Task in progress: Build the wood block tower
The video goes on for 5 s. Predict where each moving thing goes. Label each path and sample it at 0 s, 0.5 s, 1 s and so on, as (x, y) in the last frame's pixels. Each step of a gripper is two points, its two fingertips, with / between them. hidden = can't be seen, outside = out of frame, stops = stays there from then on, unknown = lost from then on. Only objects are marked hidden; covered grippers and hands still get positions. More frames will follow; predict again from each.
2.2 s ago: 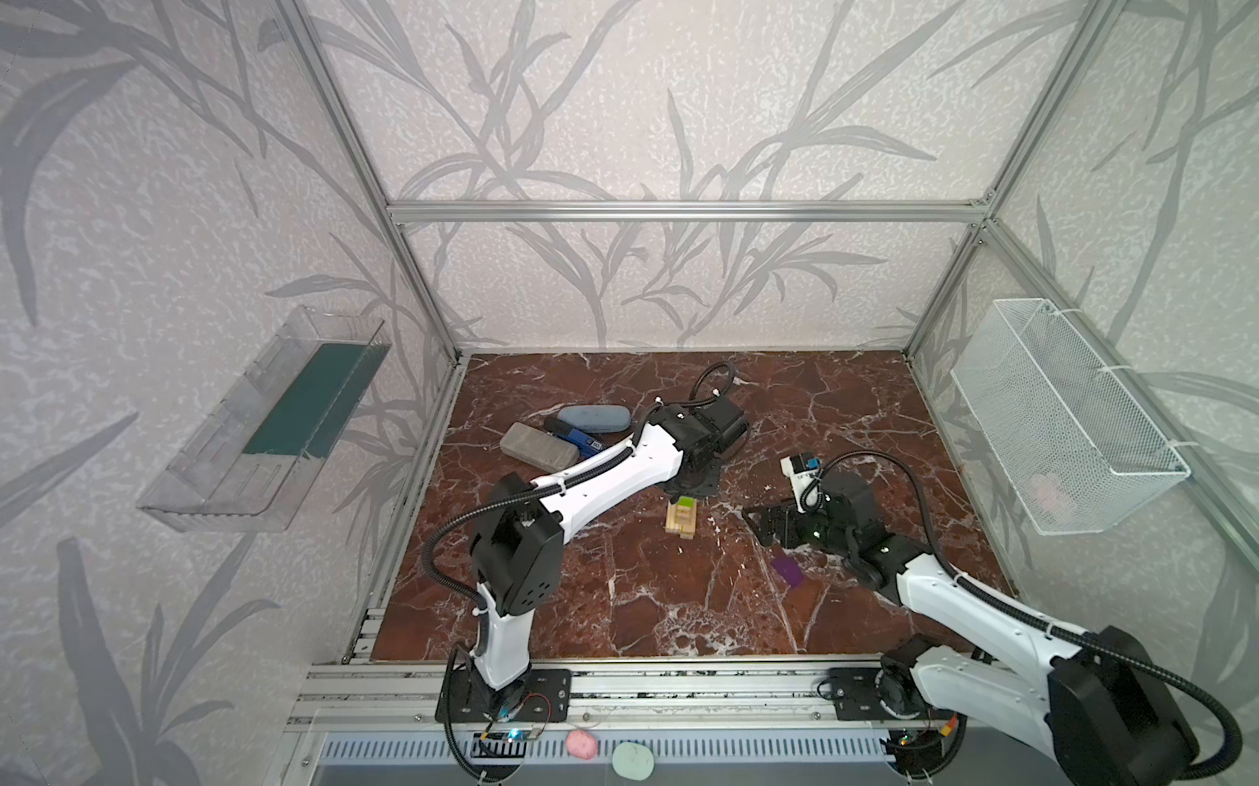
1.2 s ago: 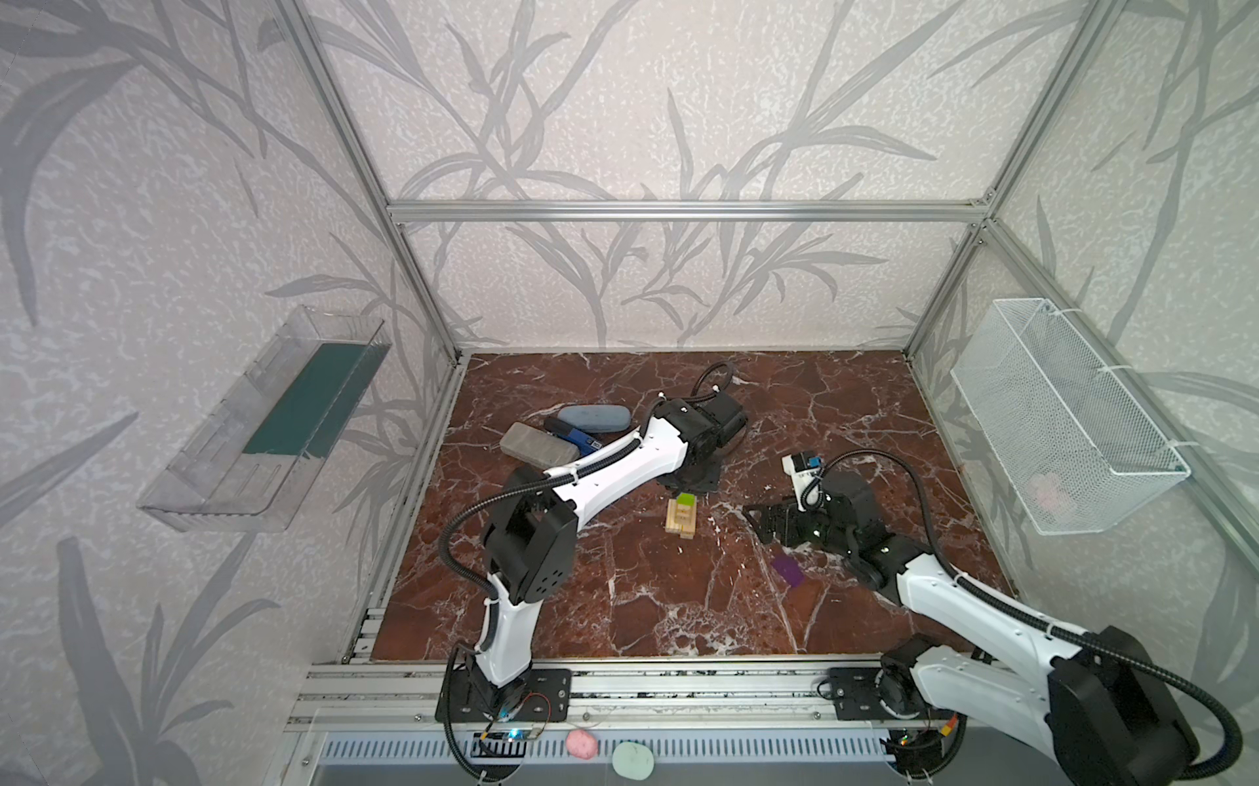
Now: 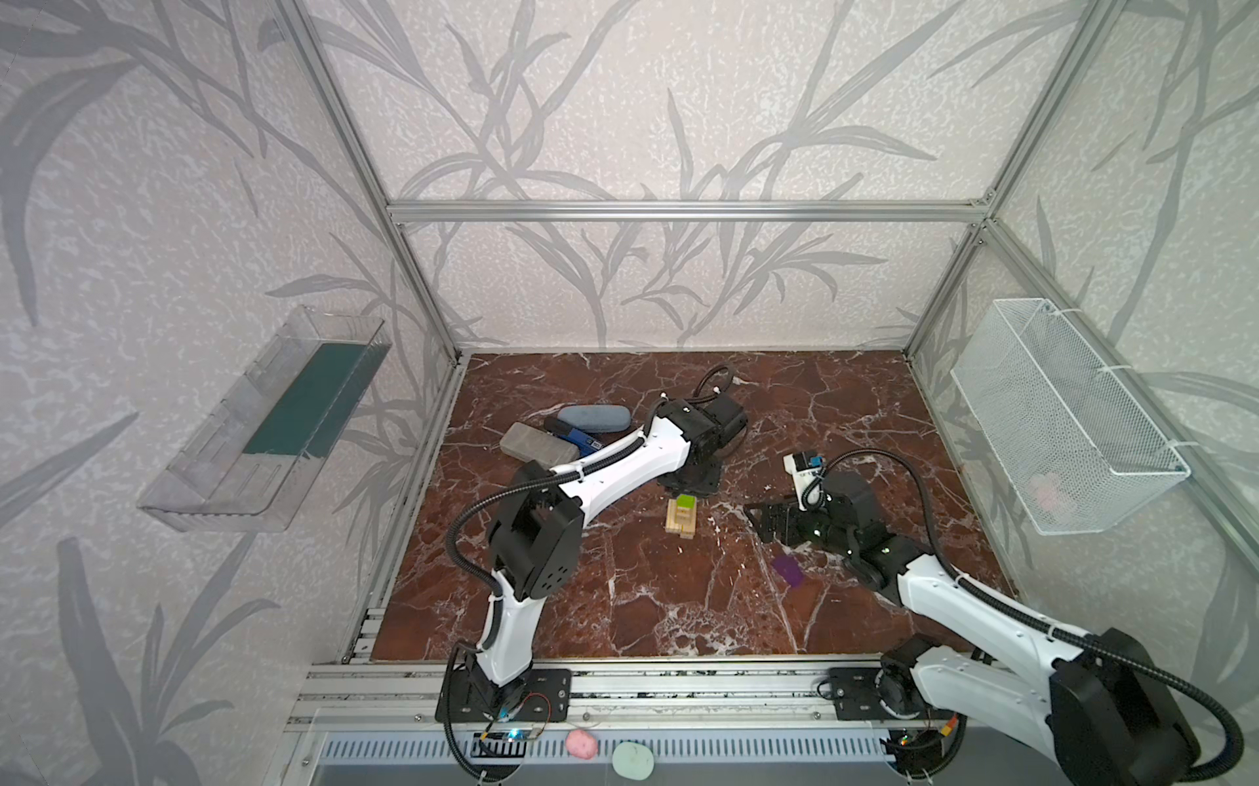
robot's left gripper: (686, 487)/(703, 489) (682, 486)/(706, 490) (671, 465)/(710, 471) (646, 478)/(697, 484) (633, 485)/(683, 489) (625, 488)/(674, 492) stops
robot's right gripper: (745, 508)/(783, 500) (745, 508)/(784, 500) (752, 515)/(794, 512) (755, 552)/(797, 549) (751, 574)/(789, 566) (757, 569)/(799, 562) (758, 576)/(794, 570) (763, 578)/(793, 572) (766, 576)/(790, 570) (768, 577)/(784, 573) (766, 558)/(782, 555)

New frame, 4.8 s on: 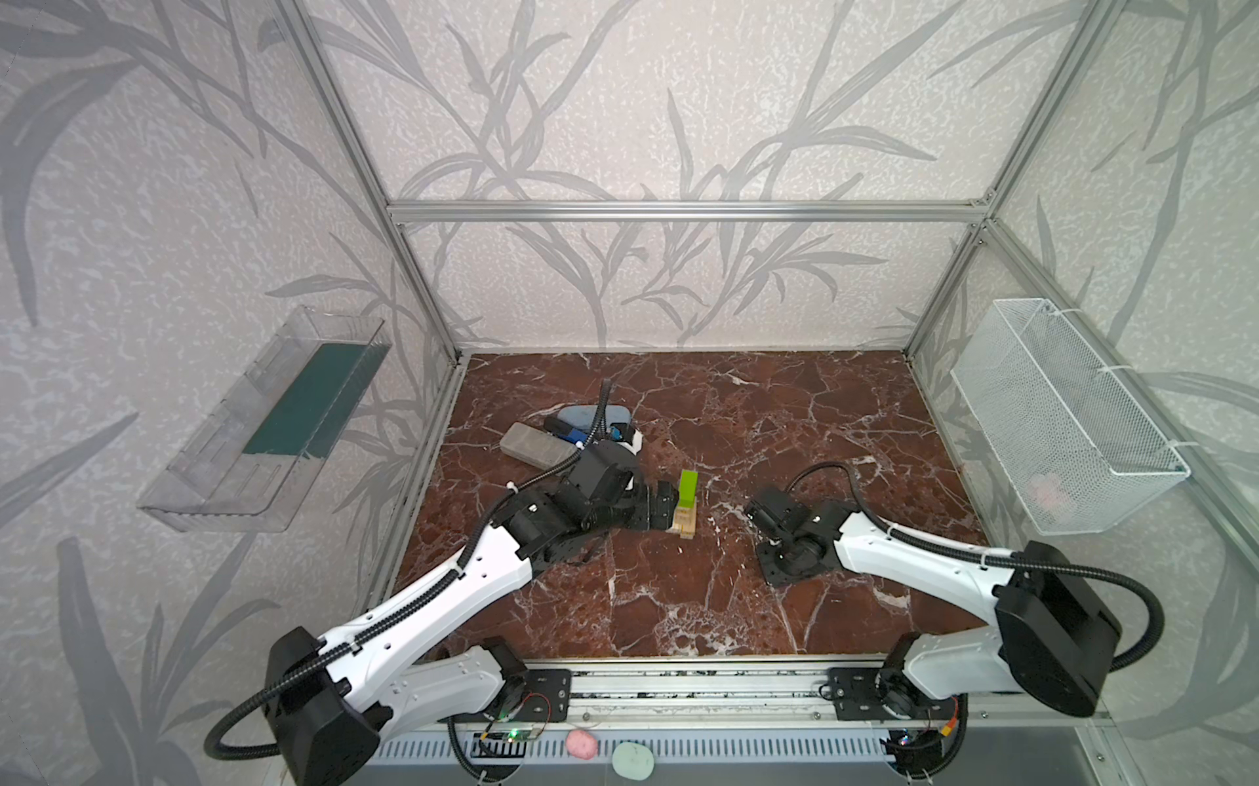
robot's left gripper: (630, 493)/(677, 498) (611, 497)/(659, 500) (587, 504)/(635, 503) (580, 509)/(627, 508) stops
robot's right gripper: (768, 571)/(785, 568) (758, 528)/(776, 526) (721, 490)/(740, 491) (689, 465)/(707, 467) (686, 469)/(704, 472) (684, 471)/(701, 475) stops

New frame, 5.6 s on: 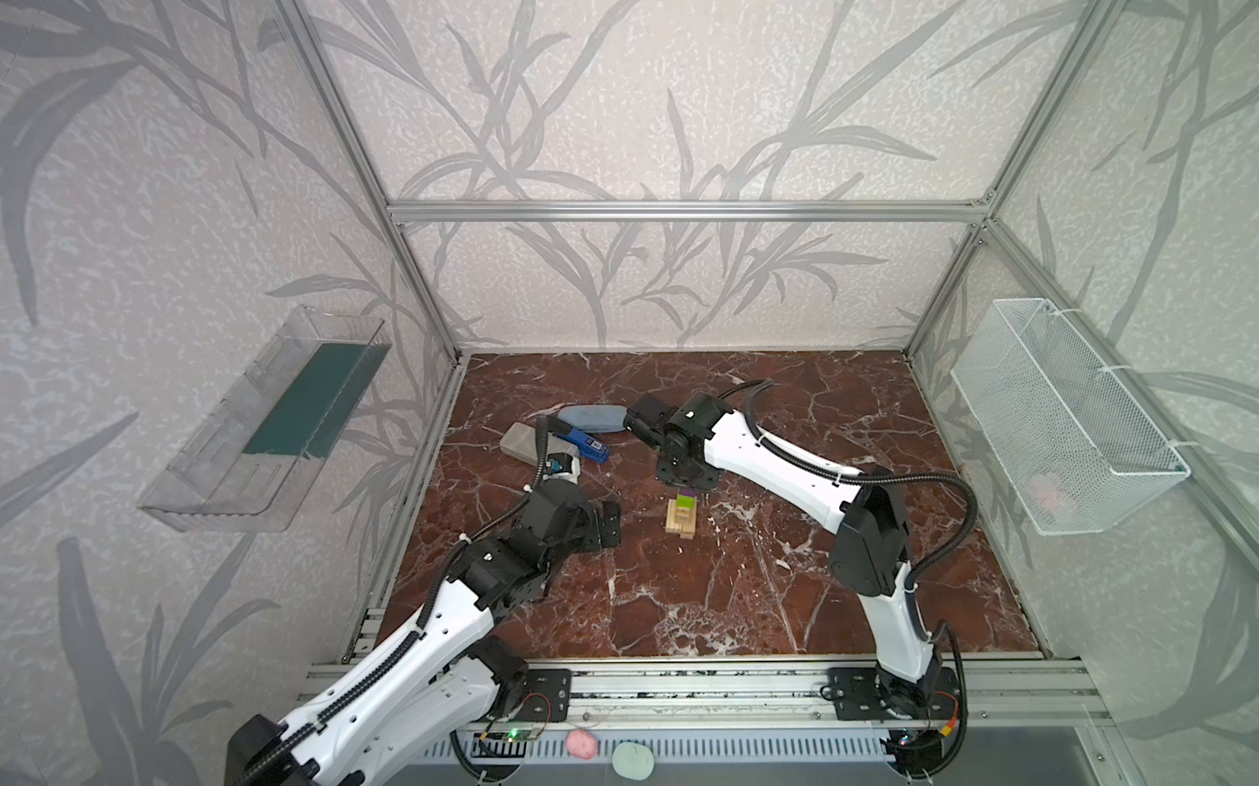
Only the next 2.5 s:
robot's left gripper: (572, 511)/(620, 508) (572, 511)/(620, 509) (572, 511)/(620, 508) (565, 507)/(614, 503) (491, 471)/(539, 448) (485, 478)/(532, 465)
robot's right gripper: (679, 477)/(699, 481) (677, 479)/(697, 483) (671, 475)/(700, 480) (672, 457)/(727, 461) (814, 469)/(871, 478) (821, 468)/(870, 469)

